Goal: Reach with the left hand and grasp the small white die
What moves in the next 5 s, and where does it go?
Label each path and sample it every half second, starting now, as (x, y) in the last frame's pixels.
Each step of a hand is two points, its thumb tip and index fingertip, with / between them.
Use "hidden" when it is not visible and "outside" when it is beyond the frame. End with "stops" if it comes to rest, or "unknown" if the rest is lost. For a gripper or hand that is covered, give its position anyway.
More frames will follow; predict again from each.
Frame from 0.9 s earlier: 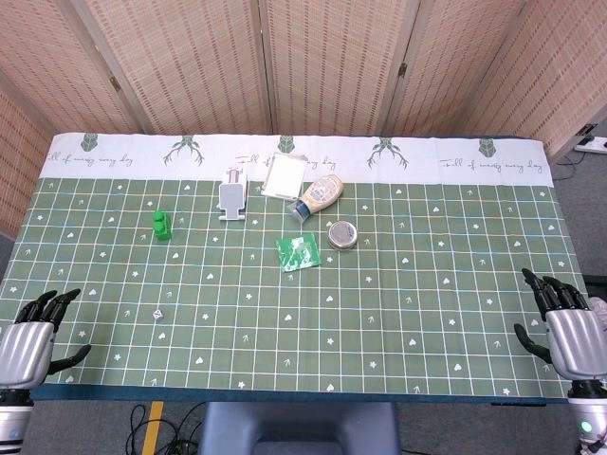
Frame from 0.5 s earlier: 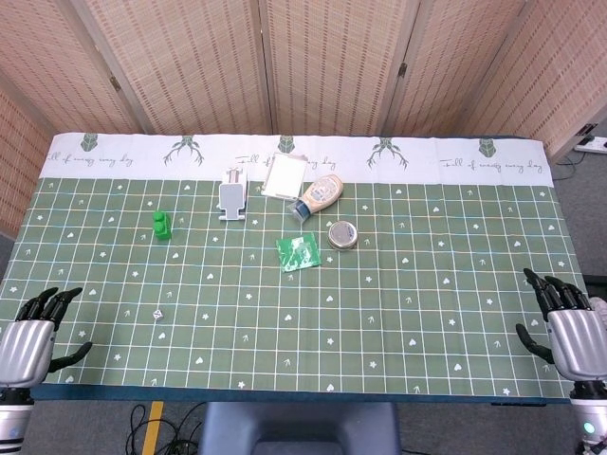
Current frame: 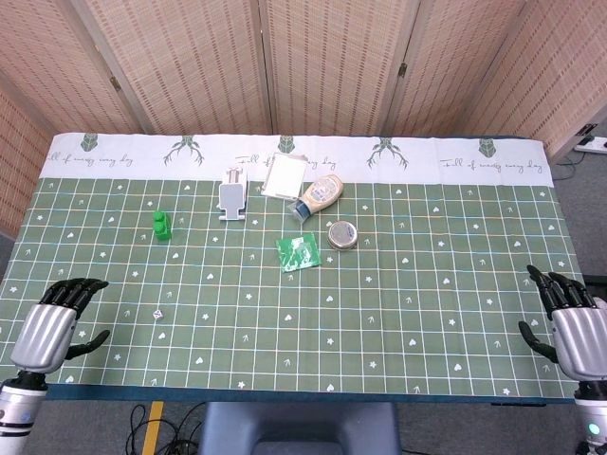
small white die: (158, 315) (158, 315) (158, 315) (158, 315) (157, 312) (154, 308) (153, 307) (155, 306) (169, 307) (208, 281) (276, 274)
left robot hand: (108, 332)/(107, 283) (148, 329)/(160, 290) (162, 328)/(172, 296) (165, 325)/(170, 300) (163, 320)/(165, 298) (157, 314)/(158, 297) (156, 311)/(155, 301) (156, 311)/(154, 301) (170, 312)/(168, 302) (190, 285)/(188, 251) (182, 275)/(182, 224)
right robot hand: (522, 322)/(528, 266) (526, 322)/(534, 266) (528, 322)/(539, 266) (530, 323)/(541, 267) (531, 323)/(542, 268) (533, 324)/(544, 269) (534, 325)/(545, 270) (534, 325)/(544, 270) (534, 324)/(545, 269) (537, 327)/(548, 273) (543, 326)/(553, 273)

